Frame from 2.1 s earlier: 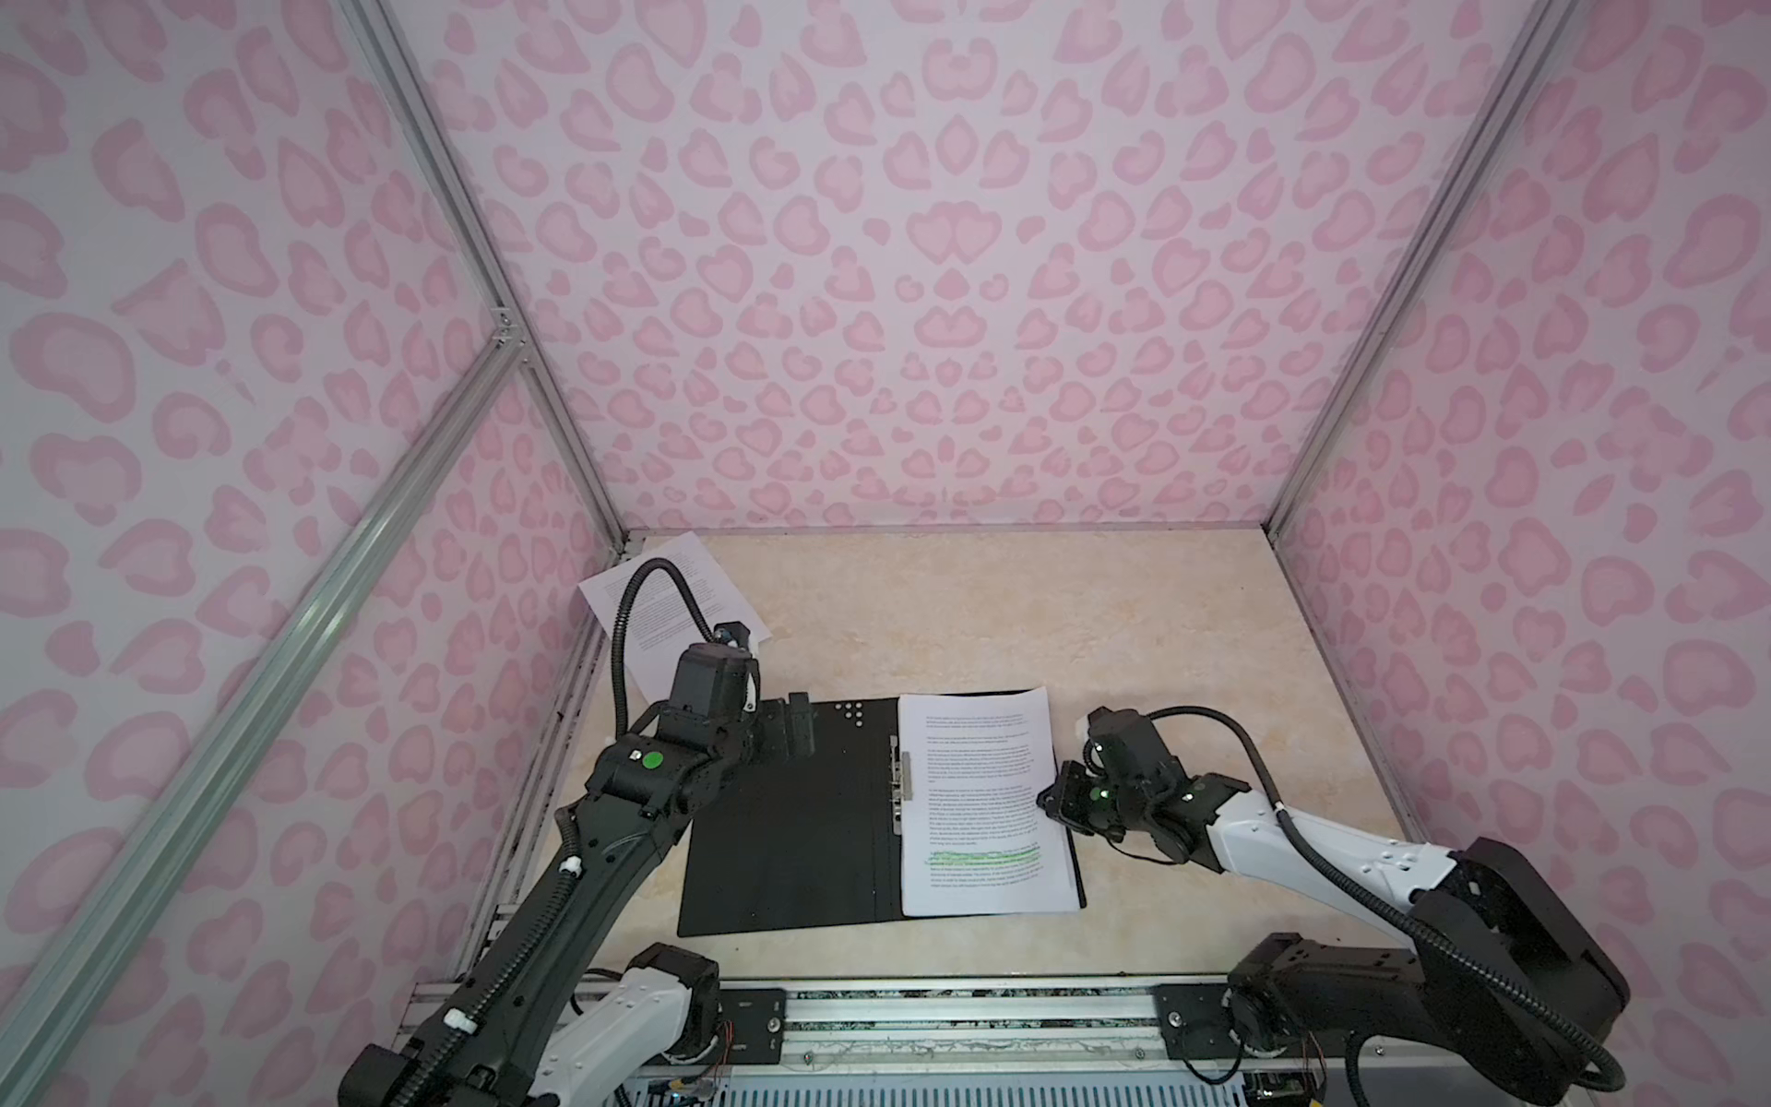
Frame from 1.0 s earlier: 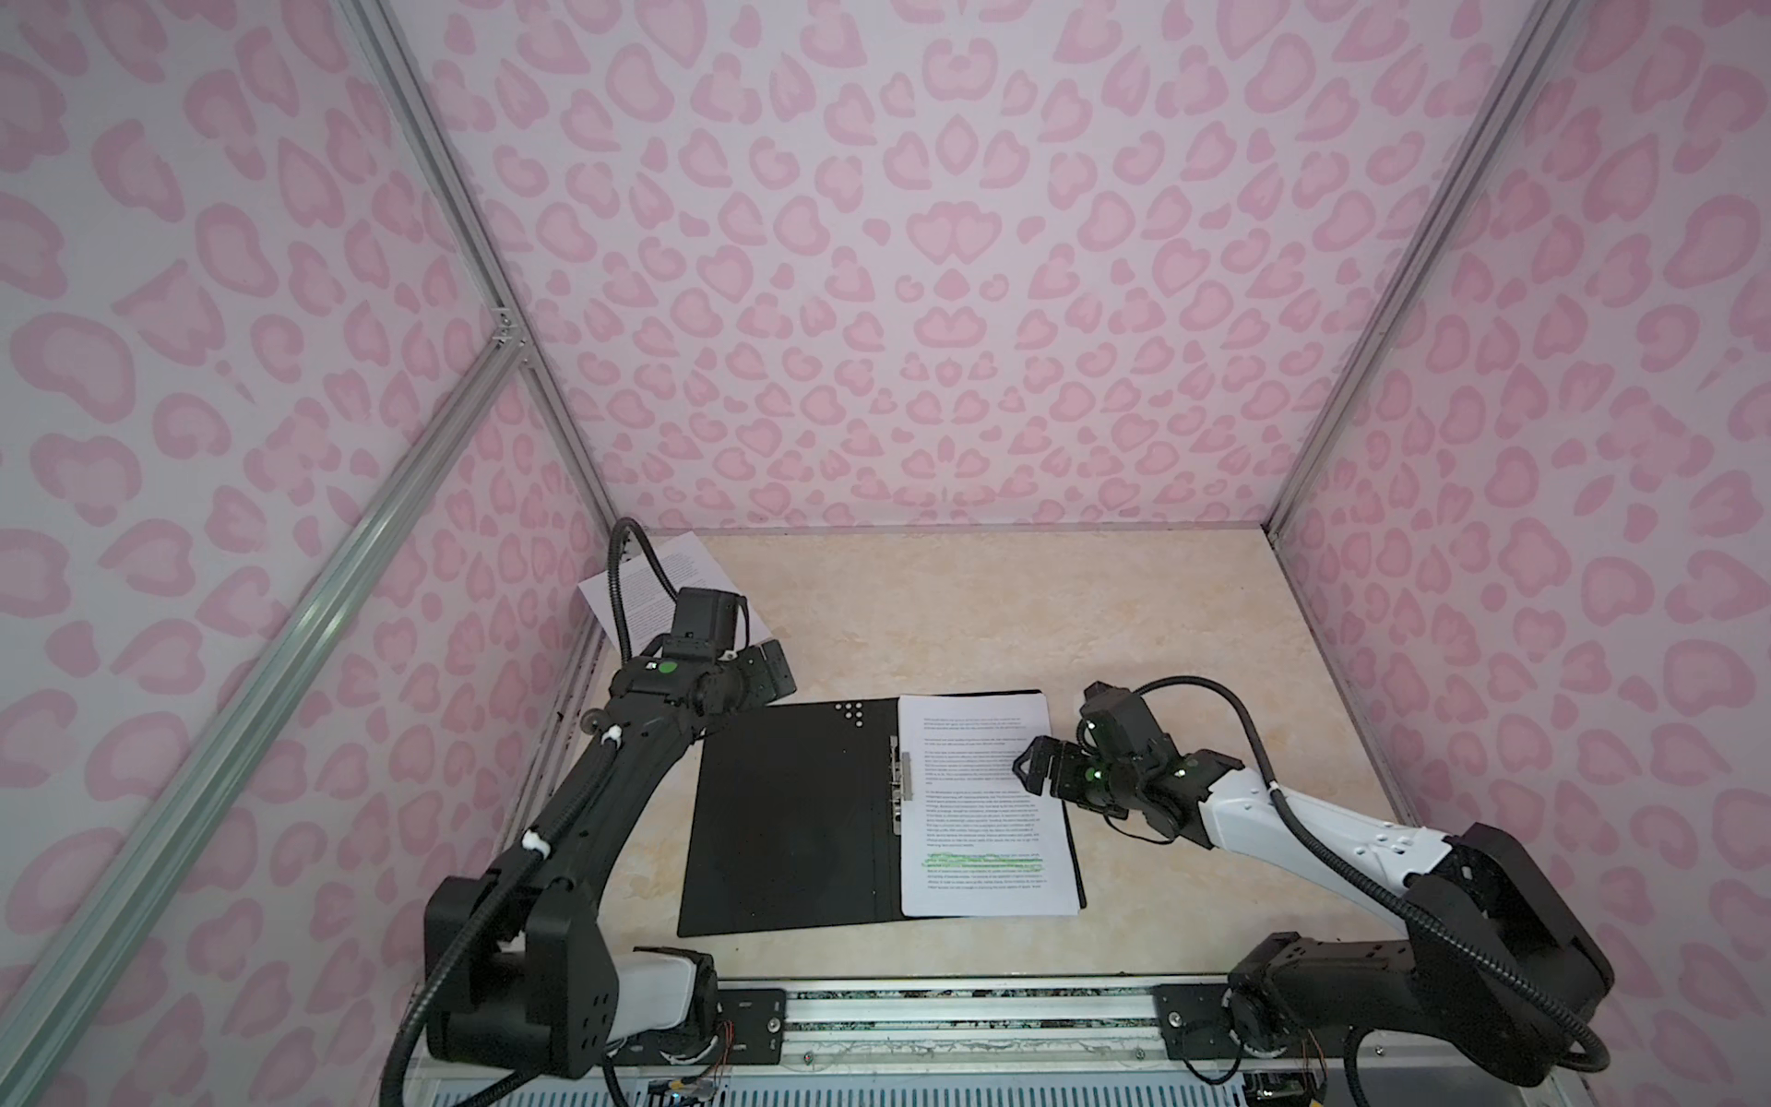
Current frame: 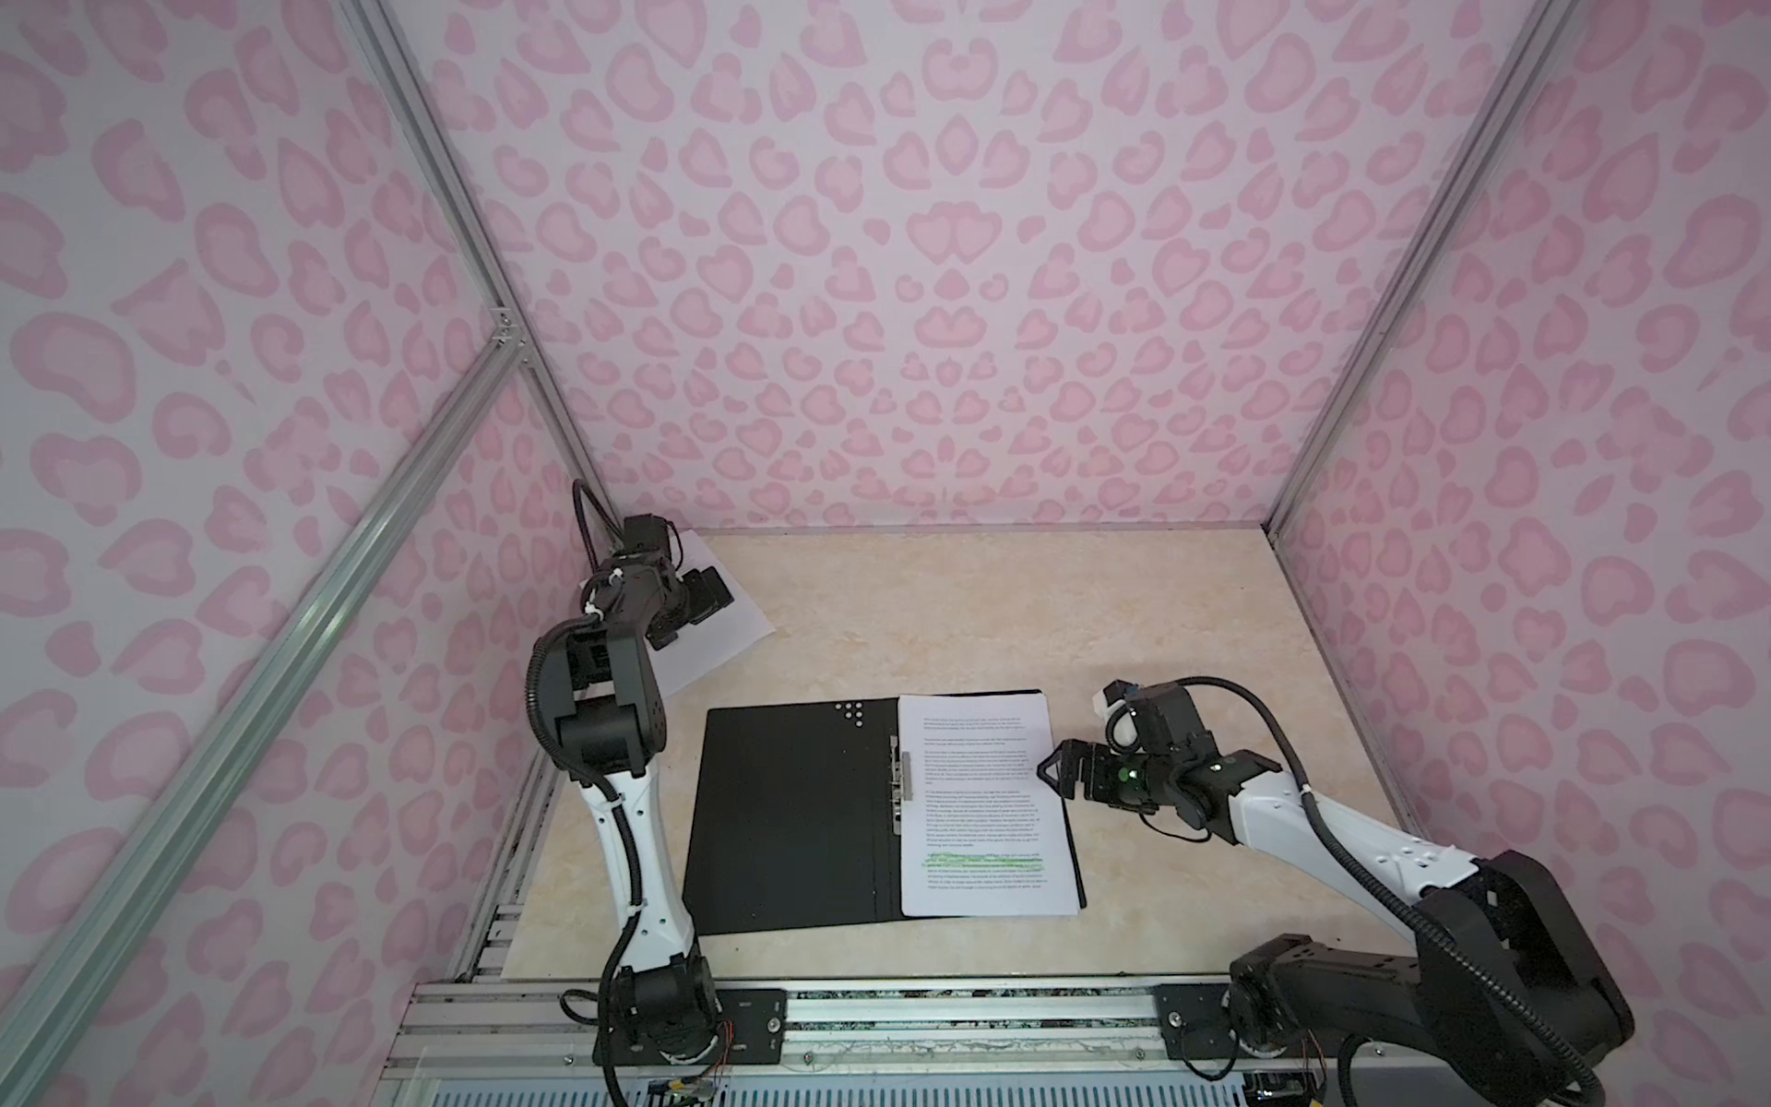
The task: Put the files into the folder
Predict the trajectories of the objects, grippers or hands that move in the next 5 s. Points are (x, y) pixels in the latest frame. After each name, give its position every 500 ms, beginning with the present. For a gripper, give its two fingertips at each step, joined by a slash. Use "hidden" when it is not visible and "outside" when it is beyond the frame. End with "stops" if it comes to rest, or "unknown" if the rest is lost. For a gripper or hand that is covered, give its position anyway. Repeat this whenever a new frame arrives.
white printed sheet: (681, 609) (729, 618) (777, 628) (800, 634) (809, 632) (834, 629) (861, 628) (861, 626) (877, 609) (949, 551) (1015, 606)
robot's left gripper: (679, 631)/(727, 599) (749, 628)/(799, 602) (840, 640)/(889, 616) (756, 604)/(798, 564) (759, 622)/(797, 583) (812, 614)/(849, 577) (839, 611)/(875, 575) (844, 610)/(880, 575) (845, 601)/(881, 566) (857, 639)/(893, 601) (811, 657)/(857, 624)
robot's right gripper: (1040, 770)/(1094, 782) (1046, 730)/(1096, 746) (1019, 686)/(1065, 702) (949, 631)/(989, 643) (935, 621)/(972, 635) (932, 618)/(968, 636) (921, 600)/(953, 623) (914, 589)/(935, 606) (937, 578)/(938, 579) (990, 524)/(991, 524) (1055, 573)/(1056, 574)

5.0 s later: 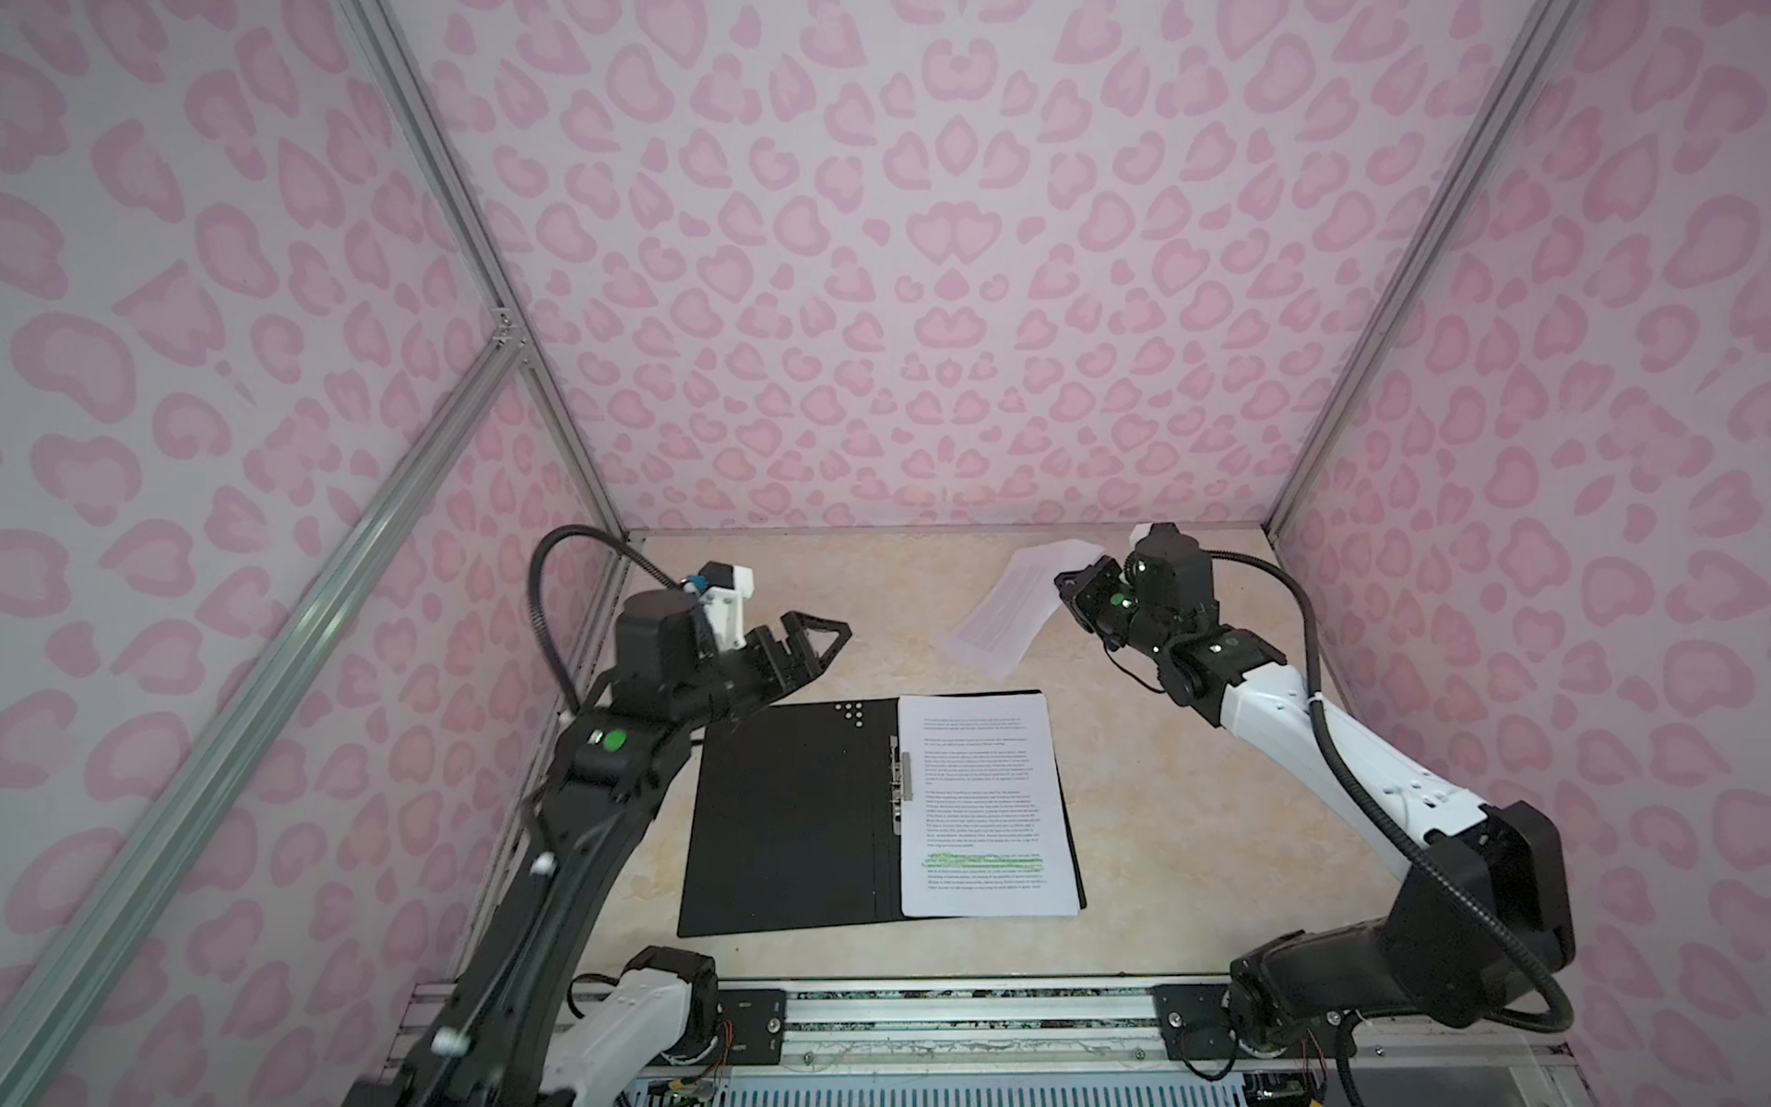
white printed sheet: (1015, 606) (1007, 720) (1012, 750) (1008, 775) (996, 793) stops
robot's left gripper: (804, 659)/(849, 630) (773, 762)/(827, 744) (773, 764)/(830, 758) (773, 760)/(830, 755) (773, 756)/(830, 752) (773, 756)/(830, 752) (774, 756)/(831, 753) (845, 806)/(895, 813) (929, 845)/(988, 848) (956, 833)/(1016, 826) (948, 839)/(1009, 832)
robot's right gripper: (1056, 576)/(1057, 578) (1067, 714)/(1068, 716) (1077, 763)/(1079, 765) (1066, 798)/(1067, 799) (1037, 813)/(1040, 817) (1036, 833)/(1047, 844) (1051, 828)/(1100, 872) (1126, 783)/(1180, 816) (1079, 781)/(1131, 797) (1045, 777)/(1081, 786) (1038, 775)/(1071, 783)

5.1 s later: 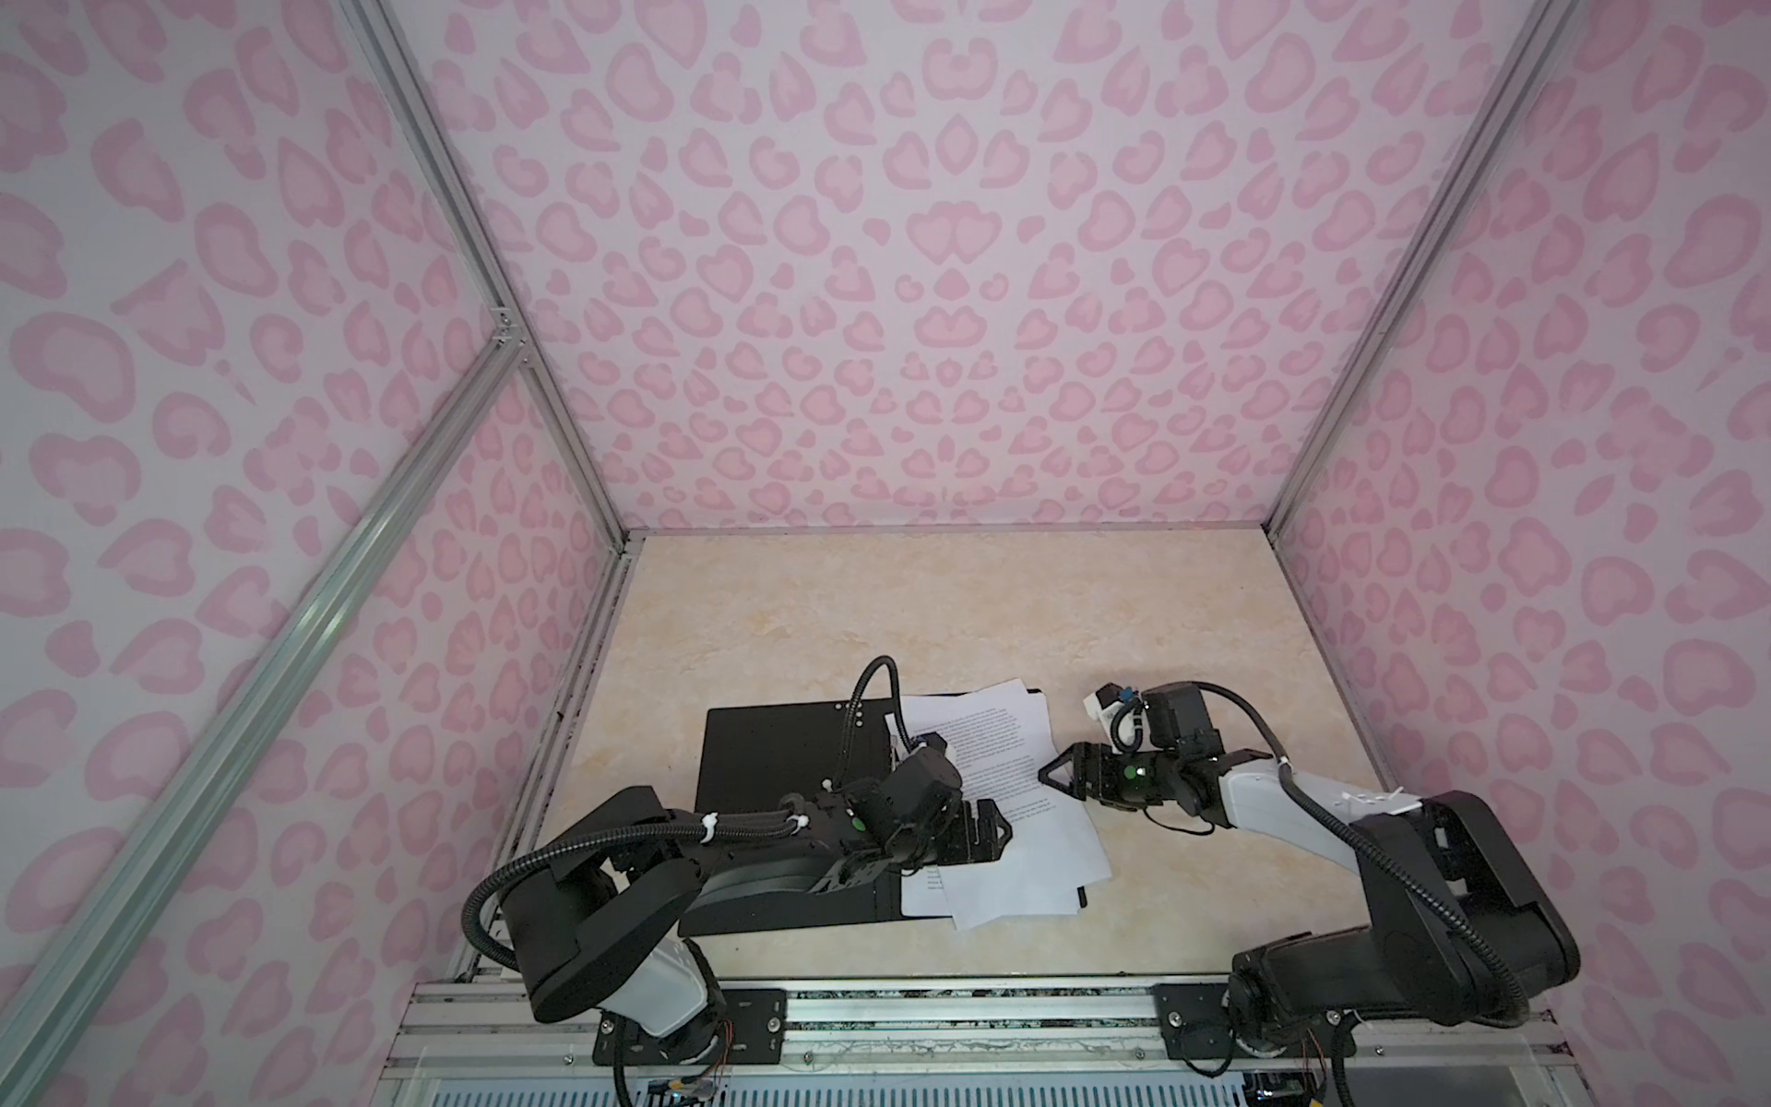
robot's left gripper: (948, 839)/(1009, 832) (949, 838)/(1009, 832) (949, 838)/(1009, 832) (945, 838)/(1006, 833) (931, 700)/(993, 705) (755, 758)/(833, 769) (768, 776)/(843, 799) (782, 778)/(855, 804) (784, 778)/(856, 804) (797, 807)/(868, 817) (839, 864)/(900, 862)

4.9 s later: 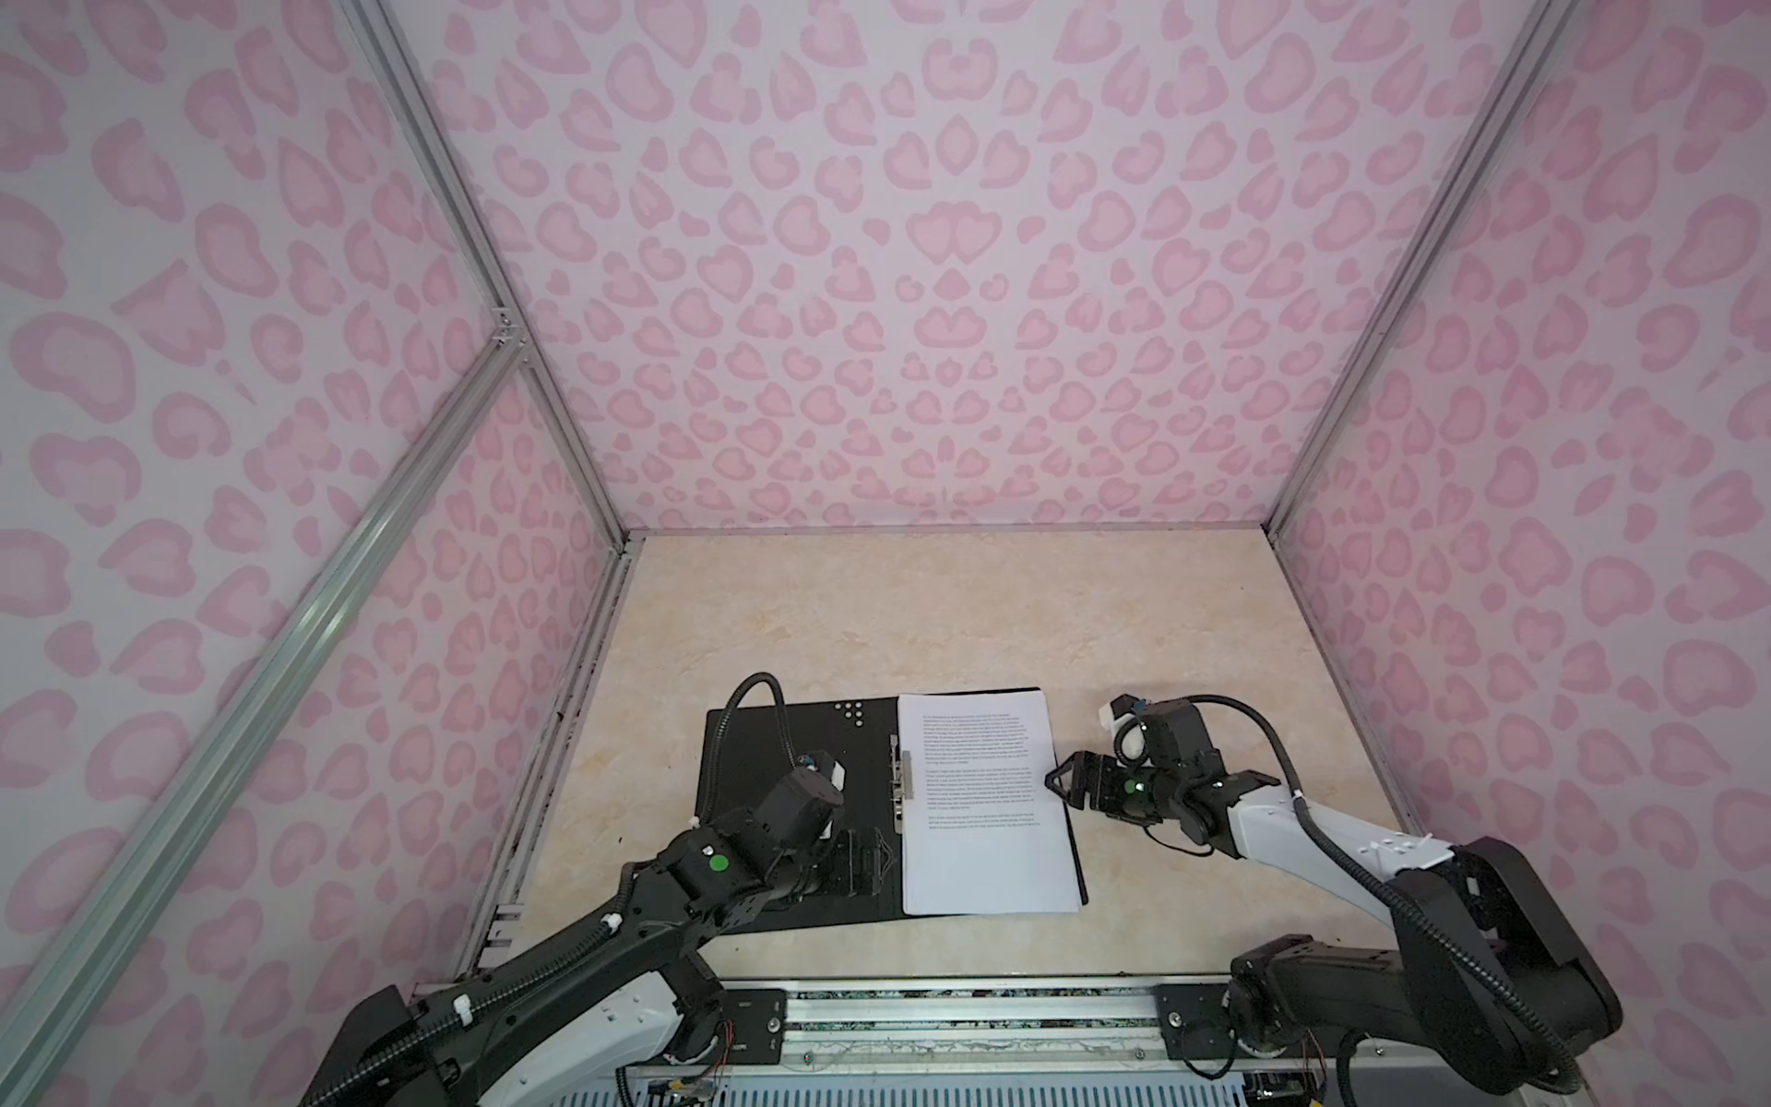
white printed sheet: (985, 803) (985, 803) (989, 800) (1015, 780) (1015, 780) (1015, 780) (1015, 780) (1018, 778) stops
black folder with metal clip: (880, 808) (880, 808) (885, 806) (916, 789) stops
robot's left gripper: (829, 857)/(890, 855) (868, 851)/(931, 847) (898, 819)/(959, 814) (926, 796)/(986, 791) (913, 786)/(968, 774) (920, 786)/(974, 774) stops
robot's right gripper: (1047, 781)/(1089, 794) (1044, 768)/(1082, 781) (1050, 758)/(1086, 774) (1059, 712)/(1096, 731) (1048, 706)/(1085, 724) (1055, 728)/(1092, 746) (1049, 738)/(1086, 755) (1047, 737)/(1084, 753) (1041, 728)/(1079, 742) (1040, 721)/(1082, 734) (1032, 708)/(1074, 720)

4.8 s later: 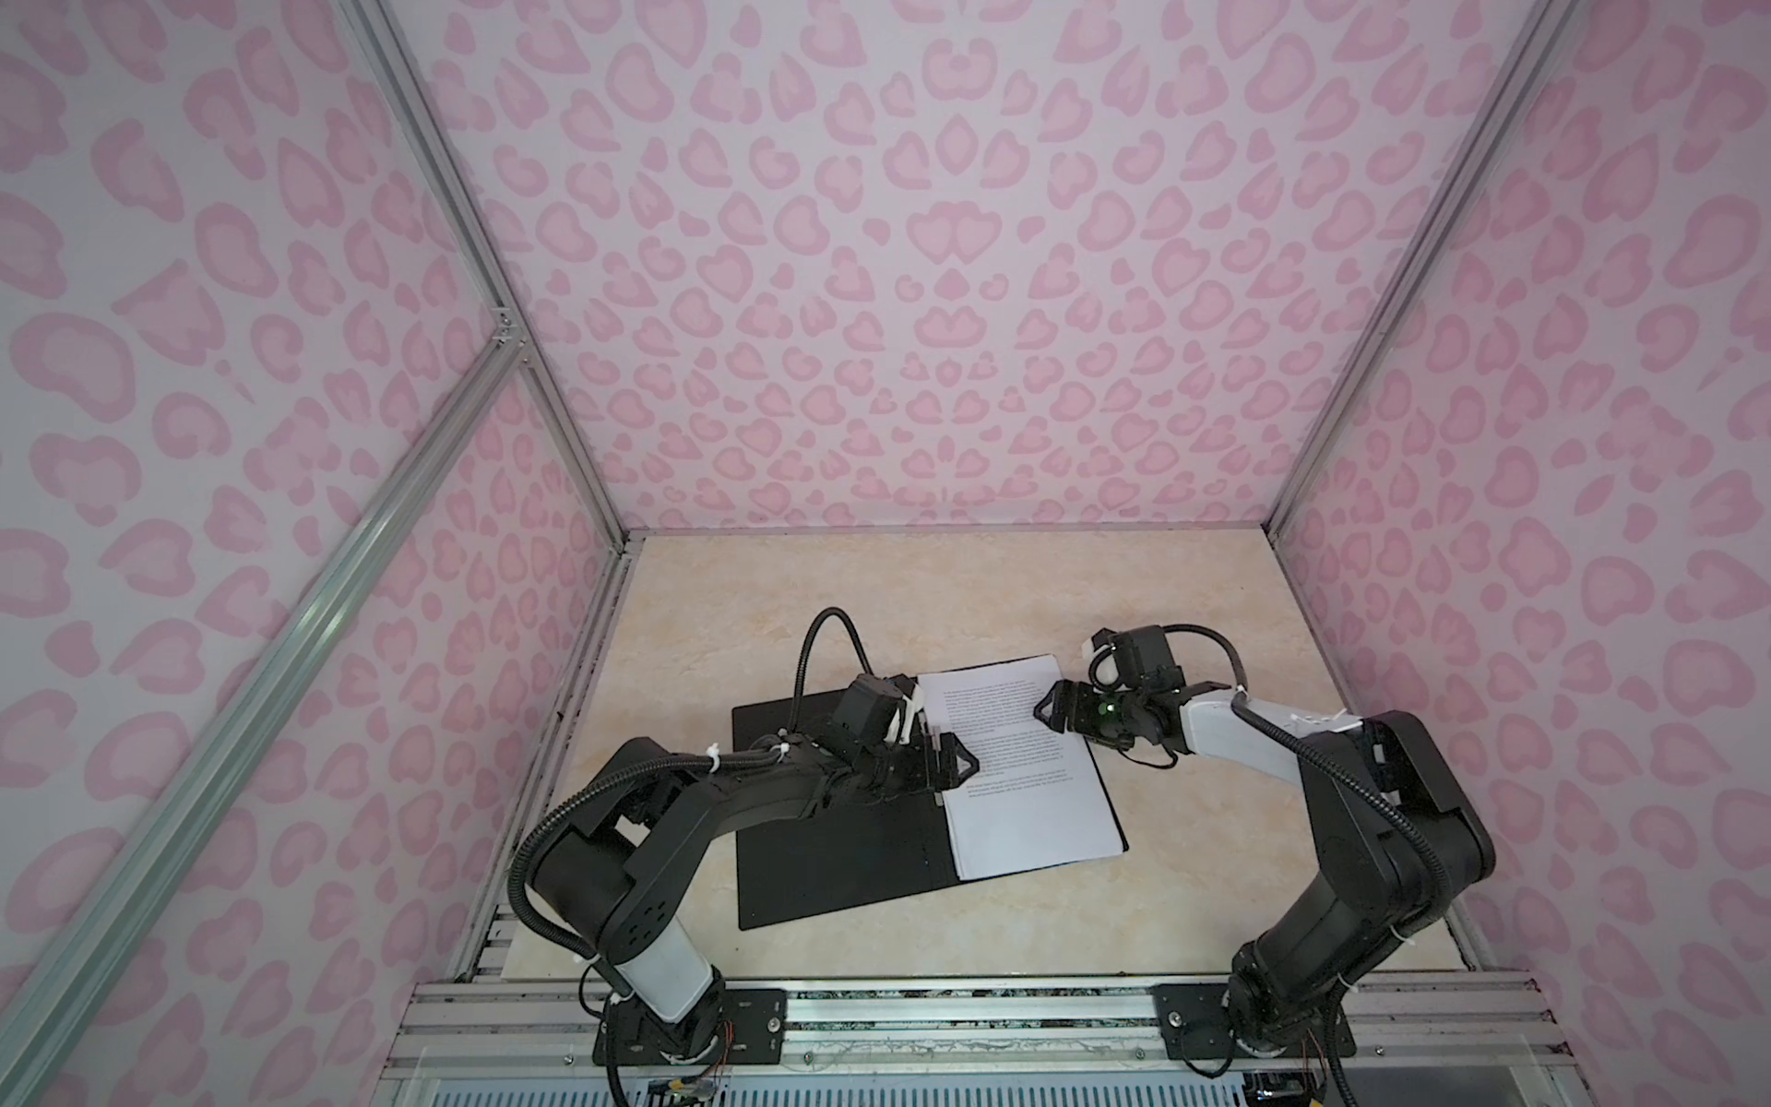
robot's left gripper: (924, 778)/(976, 767) (927, 777)/(978, 766) (914, 768)/(966, 755) (823, 785)/(870, 759) (811, 822)/(856, 788) (809, 822)/(855, 788) (809, 822)/(854, 787) (808, 819)/(854, 785) (814, 810)/(857, 776) (809, 820)/(851, 785) (804, 828)/(847, 793)
robot's right gripper: (1035, 713)/(1076, 725) (1033, 708)/(1074, 720) (1033, 704)/(1080, 718) (934, 705)/(982, 699) (894, 728)/(938, 720) (883, 730)/(926, 722) (875, 727)/(915, 721) (887, 744)/(926, 739) (900, 740)/(947, 734) (951, 708)/(1001, 733) (940, 732)/(956, 748)

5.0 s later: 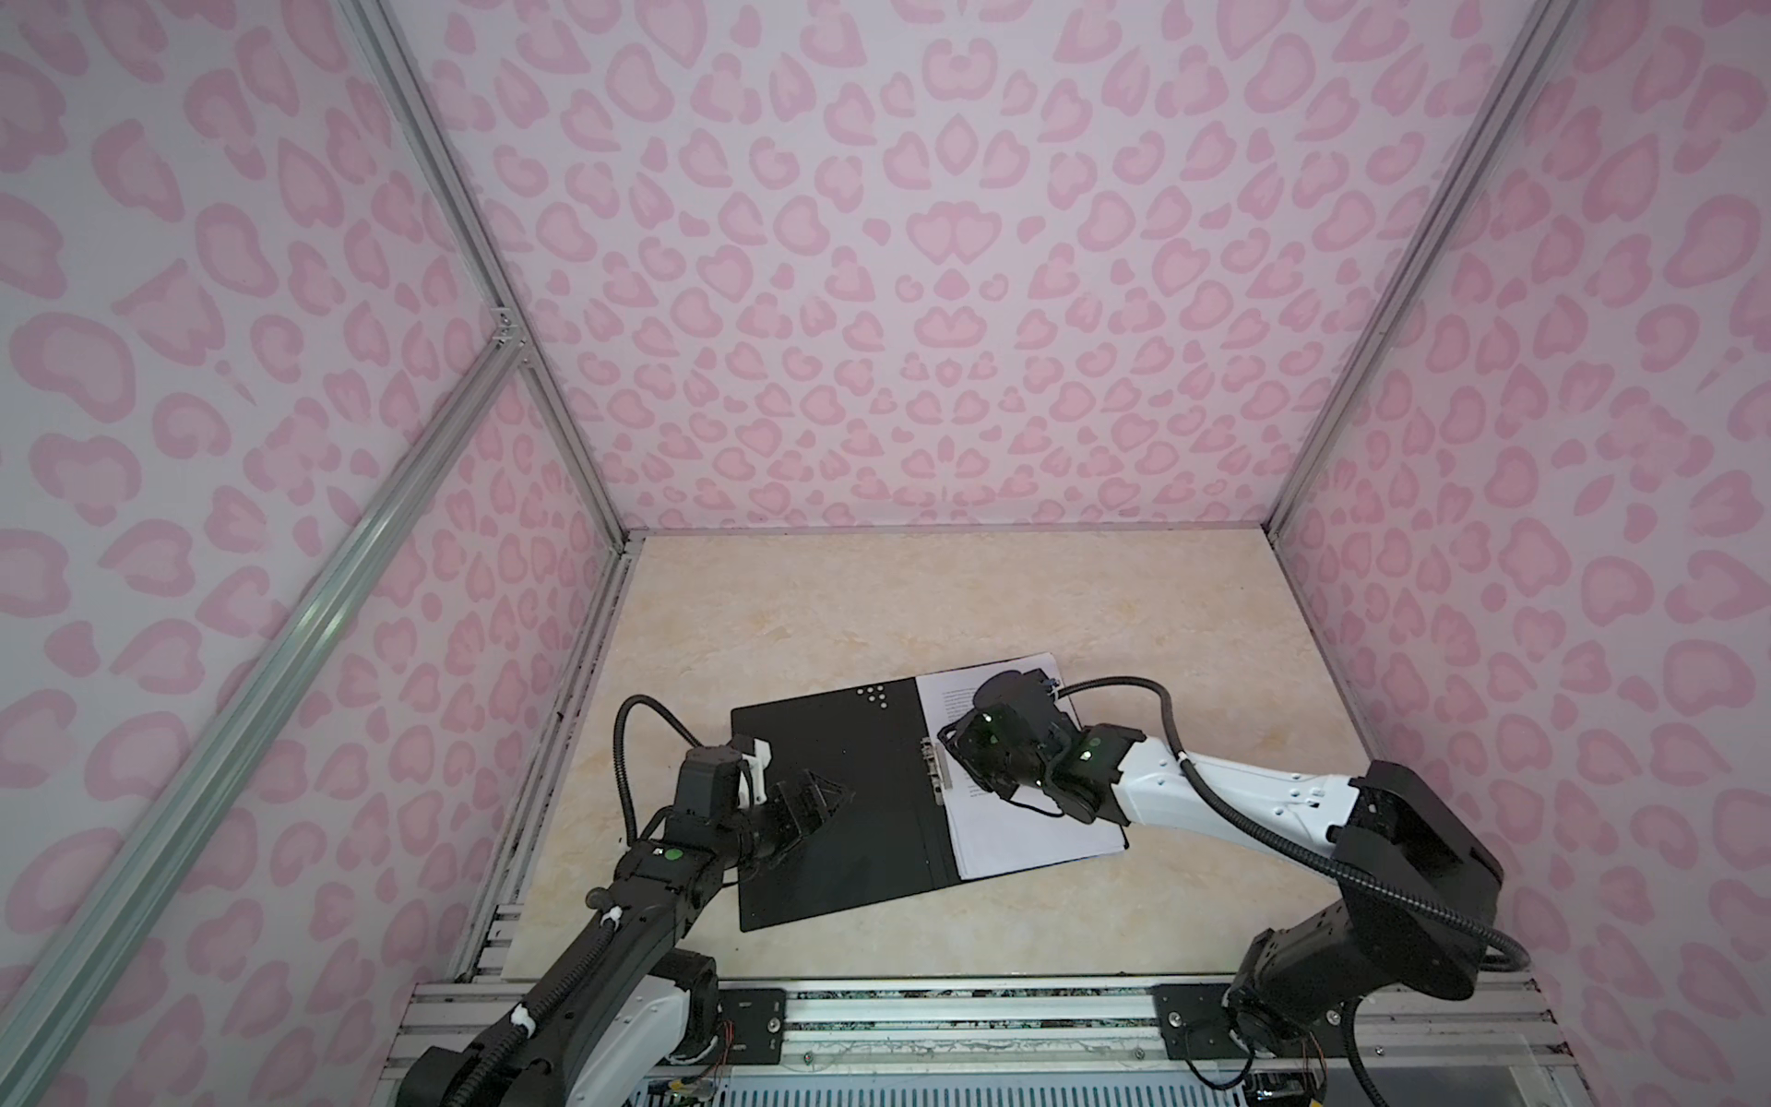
robot's right gripper: (940, 732)/(956, 748) (914, 733)/(923, 744) (922, 739)/(928, 746) (924, 742)/(928, 747) (924, 745)/(925, 746) (929, 759)/(930, 760) (945, 777)/(946, 778) (960, 793)/(961, 793) (936, 739)/(949, 751) (948, 695)/(989, 703) (909, 722)/(945, 720)

